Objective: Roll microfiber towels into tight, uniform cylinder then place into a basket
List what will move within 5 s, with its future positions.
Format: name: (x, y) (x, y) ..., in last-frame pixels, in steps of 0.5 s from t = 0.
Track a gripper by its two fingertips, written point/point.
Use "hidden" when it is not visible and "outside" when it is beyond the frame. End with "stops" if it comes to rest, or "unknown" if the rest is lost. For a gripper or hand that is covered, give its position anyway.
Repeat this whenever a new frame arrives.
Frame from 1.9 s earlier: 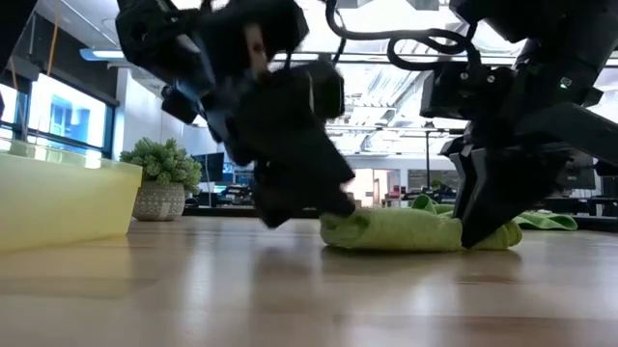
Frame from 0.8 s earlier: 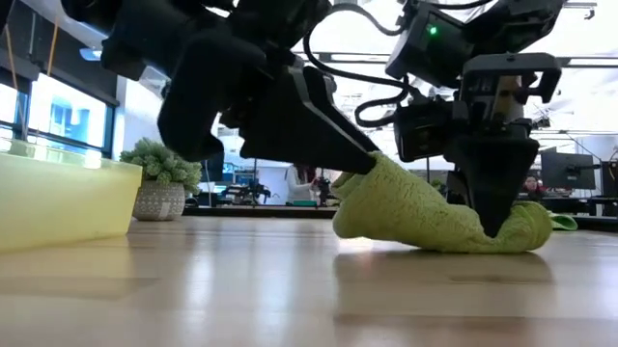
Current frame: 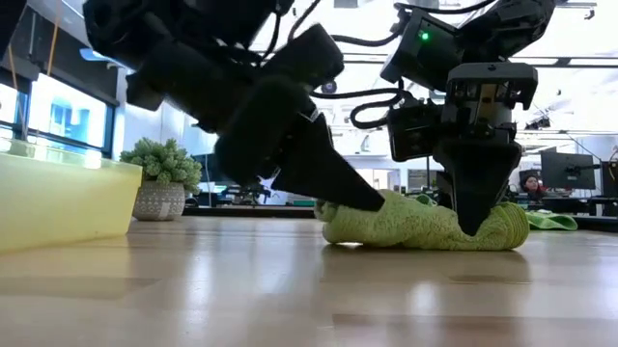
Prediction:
rolled yellow-green towel: (423, 225) (414, 227) (407, 225) (401, 225) (394, 225) (381, 226) (380, 219) (380, 219) (380, 219) (381, 220) (383, 212)
robot's left gripper: (377, 200)/(381, 206) (355, 239)/(356, 238) (341, 247)/(343, 245) (342, 245)/(344, 243) (342, 244)/(344, 242) (334, 247)/(336, 243) (315, 189)/(315, 180) (362, 168)/(366, 167) (374, 216)/(381, 221) (364, 232)/(373, 239) (364, 241)/(365, 242)
robot's right gripper: (472, 246)/(472, 246) (479, 225)/(474, 232) (481, 159)/(451, 163) (448, 244)/(414, 226) (428, 239)/(399, 220) (420, 247)/(397, 233) (410, 242)/(402, 241) (403, 234)/(399, 240) (399, 232)/(396, 239) (399, 231)/(396, 239) (460, 195)/(451, 206)

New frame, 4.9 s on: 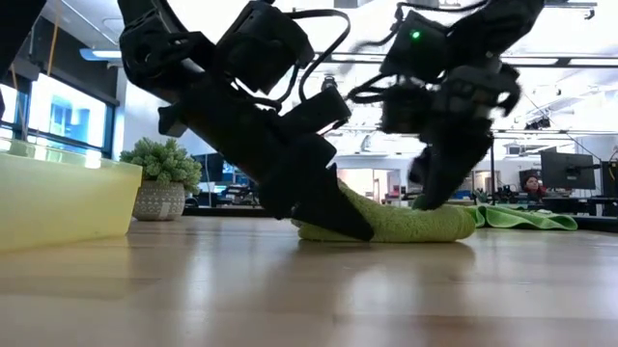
rolled yellow-green towel: (382, 220) (383, 182) (240, 160) (97, 137) (14, 137) hidden hidden hidden hidden hidden hidden
robot's left gripper: (364, 241)/(365, 242) (367, 185)/(367, 185) (261, 59)/(260, 57) (19, 60)/(15, 58) outside outside outside outside outside outside outside
robot's right gripper: (439, 207)/(432, 217) (485, 171)/(473, 175) (452, 139)/(444, 143) (461, 142)/(452, 146) (469, 157)/(459, 160) (472, 163)/(463, 166) stops

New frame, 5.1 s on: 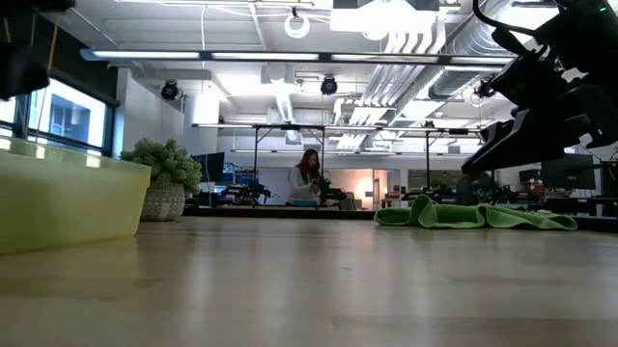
green microfiber towel: (473, 216) (473, 216) (473, 216) (473, 216) (473, 216) (473, 216) (473, 216) (473, 216) (473, 216) (464, 219) (469, 231)
robot's left gripper: (0, 101)/outside (231, 42)/(238, 8) (302, 64)/(314, 31) (342, 58)/(358, 30) (351, 50)/(368, 25) (350, 50)/(367, 26) (350, 50)/(367, 26) (351, 49)/(368, 25) (351, 43)/(368, 17) (354, 37)/(370, 8) (353, 43)/(370, 15)
robot's right gripper: (473, 166)/(464, 168) (474, 167)/(465, 169) (474, 167)/(465, 169) (475, 169)/(465, 171) (476, 170)/(466, 172) (450, 111)/(442, 118) (438, 148)/(440, 154) (447, 188)/(452, 191) (429, 206)/(436, 206) (409, 222)/(415, 223) (516, 219)/(496, 235)

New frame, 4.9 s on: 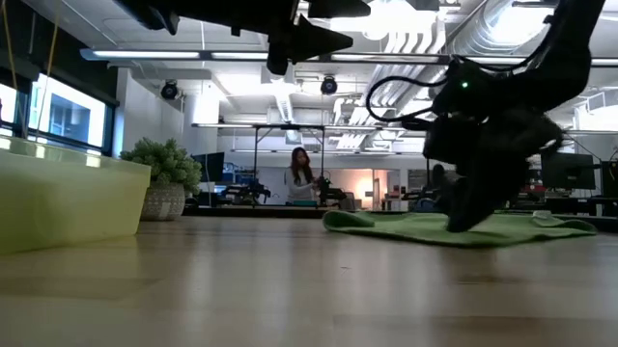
green microfiber towel: (460, 227) (494, 239) (494, 239) (494, 239) (491, 238) (491, 235) (492, 233) (485, 235) (477, 239) stops
robot's left gripper: (354, 37)/(370, 9) (335, 99)/(350, 85) (364, 150)/(378, 143) (404, 199)/(422, 202) (373, 232)/(385, 235) (290, 232)/(288, 237) (402, 190)/(414, 184) (367, 233)/(376, 240) (288, 226)/(282, 236) (328, 179)/(332, 181) (312, 236)/(297, 246)
robot's right gripper: (463, 224)/(452, 235) outside/(613, 228) (496, 219)/(487, 227) (504, 237)/(497, 241) (503, 237)/(496, 240) (505, 239)/(496, 240) (498, 239)/(491, 239) (498, 239)/(491, 239) (498, 239)/(491, 239) (496, 225)/(485, 228) outside/(595, 212)

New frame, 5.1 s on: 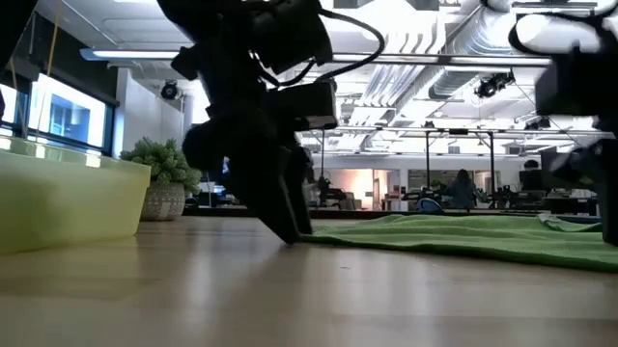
green microfiber towel: (475, 238) (434, 235) (433, 237) (433, 237) (435, 237) (436, 236) (438, 235) (430, 181) (393, 126) (376, 121) (366, 116)
robot's left gripper: (300, 243)/(285, 250) (278, 255)/(252, 252) (303, 216)/(282, 216) (270, 249)/(247, 257) (274, 249)/(263, 255) (271, 251)/(267, 253) (269, 248)/(269, 248) (306, 129)/(306, 129) (311, 5)/(311, 5) outside outside
robot's right gripper: outside/(616, 243) (544, 240)/(532, 232) (601, 196)/(571, 197) outside outside outside outside (609, 163)/(608, 163) (488, 26)/(488, 26) (460, 18)/(460, 18) (441, 9)/(441, 9)

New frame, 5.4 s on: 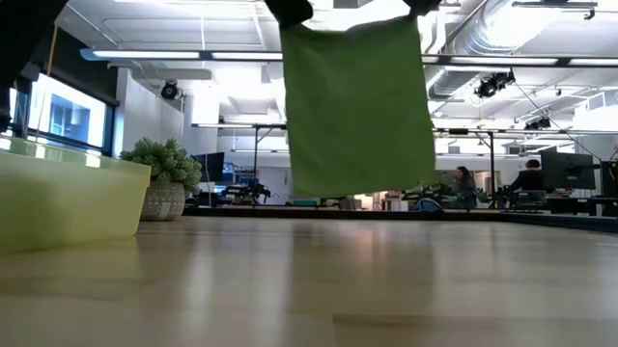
green microfiber towel: (359, 109) (353, 138) (362, 163) (371, 178) (367, 187) (379, 204) (358, 216) (342, 218) (334, 218) (331, 217) (328, 215)
robot's left gripper: (284, 24)/(284, 24) (308, 46)/(308, 46) (319, 66)/(319, 66) (301, 87)/(301, 87) (255, 122)/(255, 122) (280, 158)/(280, 158) (264, 194)/(264, 194) (241, 199)/(241, 199) (231, 188)/(231, 188) (234, 186)/(234, 186) (241, 185)/(241, 185)
robot's right gripper: (410, 17)/(410, 17) (425, 75)/(425, 75) (487, 154)/(487, 154) (546, 168)/(546, 168) (541, 177)/(541, 177) (534, 152)/(534, 152) (446, 177)/(446, 177) (409, 192)/(409, 192) (389, 175)/(389, 175) (387, 195)/(387, 195) (386, 195)/(386, 195)

